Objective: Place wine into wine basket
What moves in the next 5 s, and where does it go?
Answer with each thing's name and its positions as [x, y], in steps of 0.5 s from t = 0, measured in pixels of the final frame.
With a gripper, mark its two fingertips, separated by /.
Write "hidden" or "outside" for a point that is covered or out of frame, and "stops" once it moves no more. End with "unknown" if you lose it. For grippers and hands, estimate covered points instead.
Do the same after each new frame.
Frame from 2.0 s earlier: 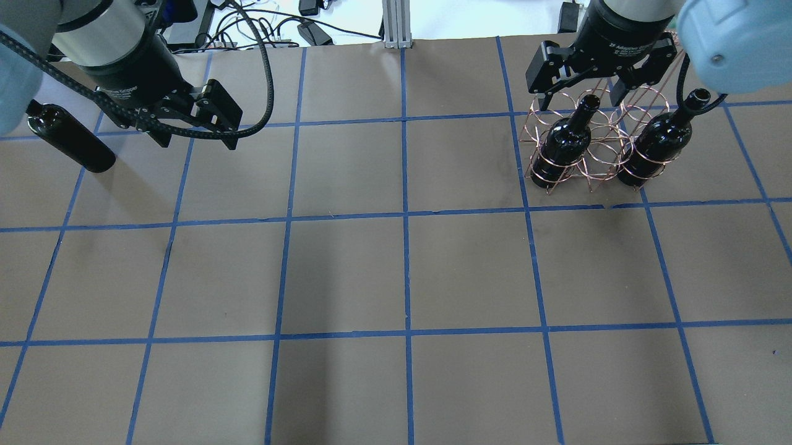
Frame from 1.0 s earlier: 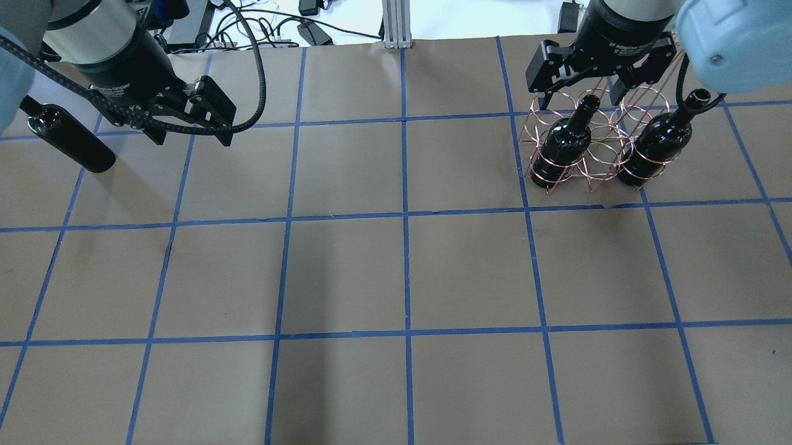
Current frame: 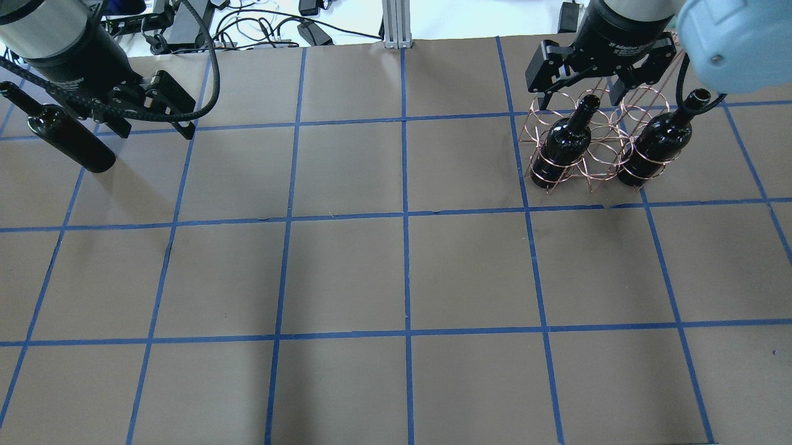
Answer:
robot's left gripper: [132, 133]/[191, 134] [147, 129]/[203, 127] [143, 126]/[200, 123] [91, 98]/[145, 98] [18, 82]/[71, 81] outside/[26, 87] outside/[25, 83] outside/[35, 83] [0, 94]/[43, 89] [14, 99]/[43, 95] [17, 100]/[44, 97]

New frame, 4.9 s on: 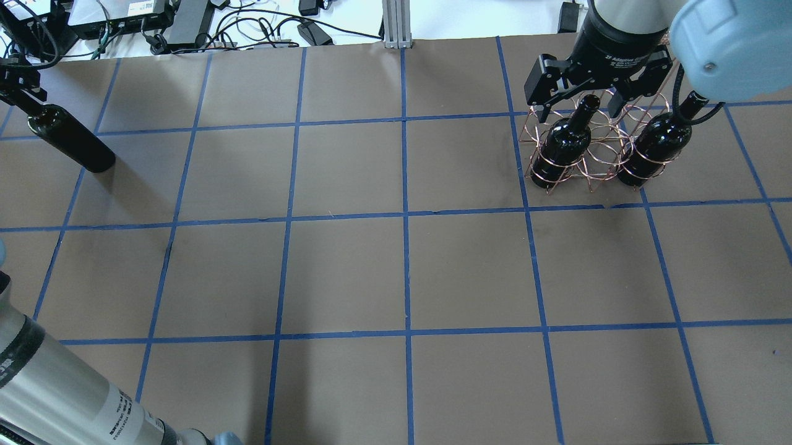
dark wine bottle: [66, 133] [66, 134] [66, 129] [87, 115] [155, 116] [232, 136] [276, 170] [285, 192] [291, 199] [291, 209] [291, 216]
robot's left gripper: [16, 100]/[44, 96] [28, 105]/[43, 103] [26, 98]/[42, 96] [44, 80]/[61, 78] [117, 77]/[134, 74] [200, 101]/[217, 96] [252, 138]/[269, 133] [258, 161]/[275, 157] [267, 168]/[285, 164] [267, 177]/[284, 174] [254, 175]/[291, 169]

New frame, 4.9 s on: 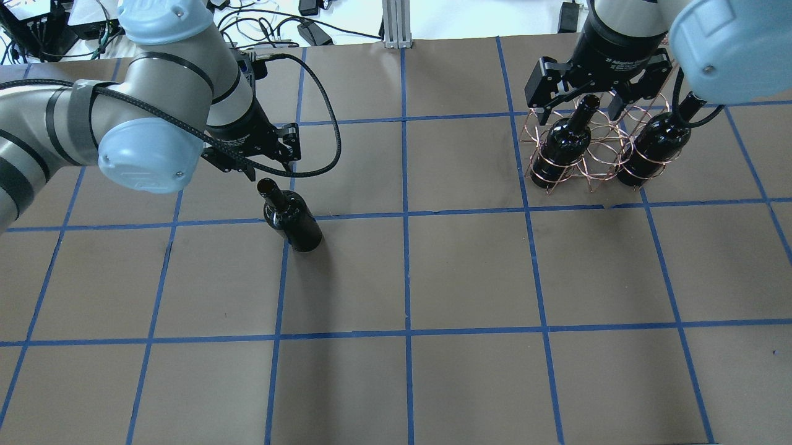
robot's left gripper: [258, 176]/[287, 171] [231, 144]/[287, 134] [161, 97]/[222, 92] [78, 110]/[144, 110] [61, 116]/[128, 115] [61, 117]/[127, 115] [70, 116]/[136, 115] [75, 118]/[141, 117] [56, 126]/[123, 123] [43, 131]/[111, 126] [39, 132]/[108, 127]
robot's right gripper: [544, 119]/[610, 115] [544, 119]/[610, 115] [544, 117]/[610, 112] [541, 106]/[608, 103] [477, 89]/[544, 91] [359, 110]/[424, 120] [283, 149]/[342, 162] [246, 166]/[303, 174] [242, 175]/[298, 175] [244, 183]/[299, 184] [250, 188]/[301, 189]

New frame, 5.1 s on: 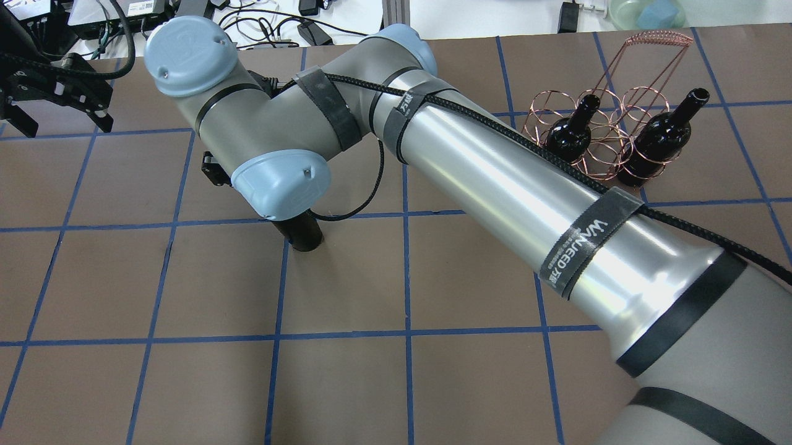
dark wine bottle: [291, 213] [289, 214] [338, 211] [414, 212] [547, 209] [640, 181] [641, 129] [635, 106] [633, 105] [629, 114] [621, 125]
robot's left gripper: [39, 132]/[108, 128] [39, 134]/[109, 130] [40, 135]/[109, 130] [54, 134]/[122, 130] [119, 135]/[185, 134] [138, 137]/[205, 138] [150, 141]/[216, 143] [164, 143]/[229, 147] stops
robot's right gripper: [251, 188]/[301, 189] [266, 192]/[286, 193] [283, 182]/[302, 183] [405, 185]/[426, 184] [557, 194]/[579, 189] [673, 142]/[697, 136] [677, 63]/[700, 58] [661, 62]/[681, 56] [657, 61]/[676, 55] [651, 73]/[669, 67] [636, 93]/[652, 88]

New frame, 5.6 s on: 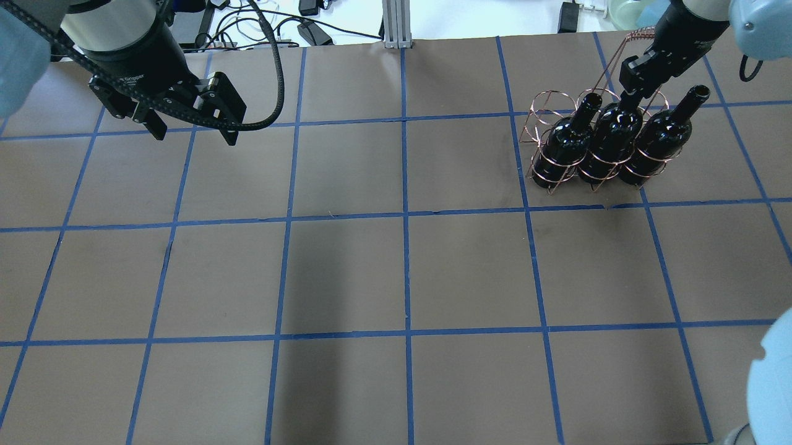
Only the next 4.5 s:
robot's left gripper: [167, 136]/[232, 140] [161, 131]/[226, 134] [146, 129]/[211, 132] stops
robot's right gripper: [628, 98]/[647, 92] [616, 94]/[664, 79] [567, 96]/[632, 87] [519, 124]/[592, 119] [528, 154]/[589, 149] [538, 137]/[610, 134] [541, 132]/[614, 129] [539, 127]/[612, 125] [534, 97]/[605, 95] [533, 97]/[604, 94]

